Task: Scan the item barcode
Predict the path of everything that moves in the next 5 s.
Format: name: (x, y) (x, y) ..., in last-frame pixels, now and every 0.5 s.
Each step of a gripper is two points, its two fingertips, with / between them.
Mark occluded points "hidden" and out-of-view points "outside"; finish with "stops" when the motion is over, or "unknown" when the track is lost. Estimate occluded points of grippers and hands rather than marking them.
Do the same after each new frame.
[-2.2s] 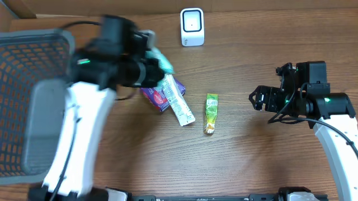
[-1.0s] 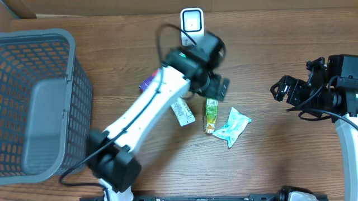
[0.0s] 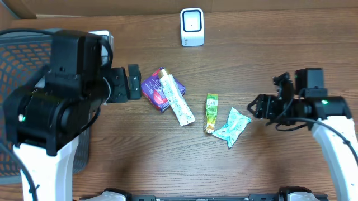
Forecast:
teal packet: (233, 127) (233, 127) (233, 127) (233, 127) (233, 127) (233, 127) (236, 122) (242, 117) (243, 121) (241, 119) (246, 114)
robot's left gripper: (98, 80)/(137, 76) (109, 74)/(145, 71) (116, 72)/(151, 70) (124, 80)/(158, 78) (94, 126)/(134, 123) (97, 150)/(131, 142) stops
robot's right gripper: (246, 109)/(263, 113) (238, 121)/(238, 121) (237, 120)/(237, 120) (235, 123)/(235, 123) (235, 121)/(235, 121) (230, 122)/(230, 122) (234, 121)/(235, 121) (241, 112)/(246, 115) (242, 115)/(242, 115) (229, 116)/(237, 119) (230, 105)/(242, 110)

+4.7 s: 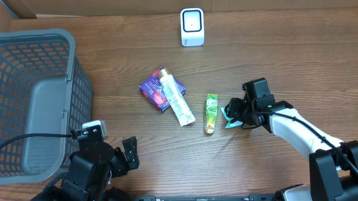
teal packet: (241, 116) (249, 113) (249, 113) (248, 115) (242, 114) (239, 114) (244, 105) (246, 90) (239, 77) (209, 79) (210, 49)
robot's right gripper: (226, 110)/(237, 114) (237, 100)/(253, 107) (255, 104)/(273, 108) (250, 115)/(264, 118) (246, 115)/(250, 117) (244, 115)/(246, 116) (249, 110)/(250, 111) (260, 90)/(261, 91) (250, 76)/(251, 76) (222, 78)/(224, 77) (223, 47)/(224, 46)

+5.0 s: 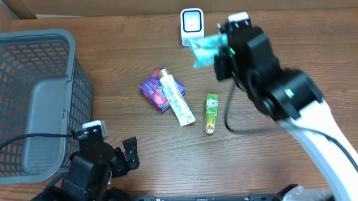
teal packet: (210, 49) (204, 21) (200, 6) (200, 11) (199, 11) hidden hidden hidden (291, 99) hidden (293, 99)
robot's right gripper: (223, 47)/(224, 46) (209, 7)/(210, 6) (195, 1)/(196, 0) (201, 9)/(202, 9) (199, 10)/(199, 9) (207, 10)/(208, 9) (291, 54)/(292, 55) (302, 97)/(303, 98) (300, 91)/(308, 104) (235, 98)/(249, 104) (209, 121)/(221, 123)

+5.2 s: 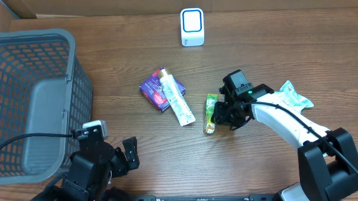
green snack pouch: (211, 113) (210, 113) (209, 114) (224, 112) (233, 111) (233, 112) (230, 112) (227, 112) stops
robot's right gripper: (212, 121)/(220, 122) (212, 122)/(215, 122) (211, 122)/(211, 122) (236, 115)/(236, 115) (226, 116)/(230, 116) (235, 113)/(235, 113) (224, 122)/(224, 122) (224, 121)/(227, 121) (226, 114)/(240, 123) (225, 117)/(231, 122) (226, 116)/(227, 116)

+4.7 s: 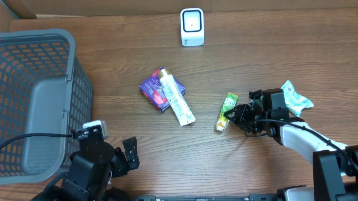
green snack pouch: (227, 112) (226, 110) (214, 111) (215, 113) (215, 113) (213, 112) (213, 113) (201, 91) (197, 69) (197, 46) (192, 24)
robot's right gripper: (225, 115)/(229, 119) (227, 116)/(227, 116) (214, 115)/(214, 115) (212, 114)/(230, 113) (215, 127)/(232, 118) (217, 124)/(224, 121) (217, 125)/(221, 124) (208, 104)/(210, 104) (206, 79)/(206, 78) (206, 68)/(205, 68) (202, 35)/(205, 34)

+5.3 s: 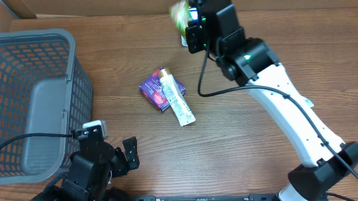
green snack pouch: (185, 16) (210, 73) (210, 73) (210, 73) (210, 72) (208, 70) (203, 29) hidden (198, 14) (202, 13) (206, 12)
robot's right gripper: (192, 23)/(198, 21) (209, 37)/(213, 35) (228, 51)/(241, 50) (212, 74)/(224, 68) (210, 81)/(219, 75) (212, 81)/(214, 79) (203, 35)/(206, 33) (209, 1)/outside (207, 21)/(209, 18) (210, 14)/(211, 11) (213, 21)/(215, 18)

